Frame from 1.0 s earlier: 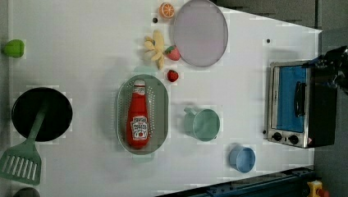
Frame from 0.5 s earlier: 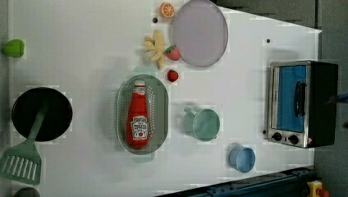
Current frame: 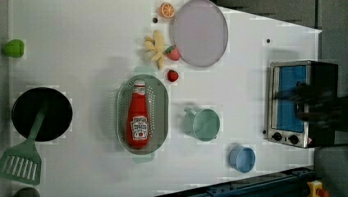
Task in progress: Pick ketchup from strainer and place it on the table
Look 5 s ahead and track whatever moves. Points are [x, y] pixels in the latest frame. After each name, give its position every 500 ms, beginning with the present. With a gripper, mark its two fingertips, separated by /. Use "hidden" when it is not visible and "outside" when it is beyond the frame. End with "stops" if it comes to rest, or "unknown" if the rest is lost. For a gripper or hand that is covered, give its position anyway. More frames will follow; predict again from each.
red ketchup bottle: [138, 116] [138, 116] [138, 116] [138, 116] [138, 116] [138, 116] [140, 114] [151, 111] [168, 103] [211, 76] [263, 59]
robot gripper: [273, 96]/[297, 116] [205, 138]/[232, 146] [158, 155]/[187, 161] [143, 143]/[172, 148] [135, 139]/[163, 142] [127, 134]/[153, 136] [127, 131]/[149, 133] [137, 129]/[159, 133] [148, 123]/[172, 130] [189, 94]/[214, 104] [241, 74]/[266, 85]

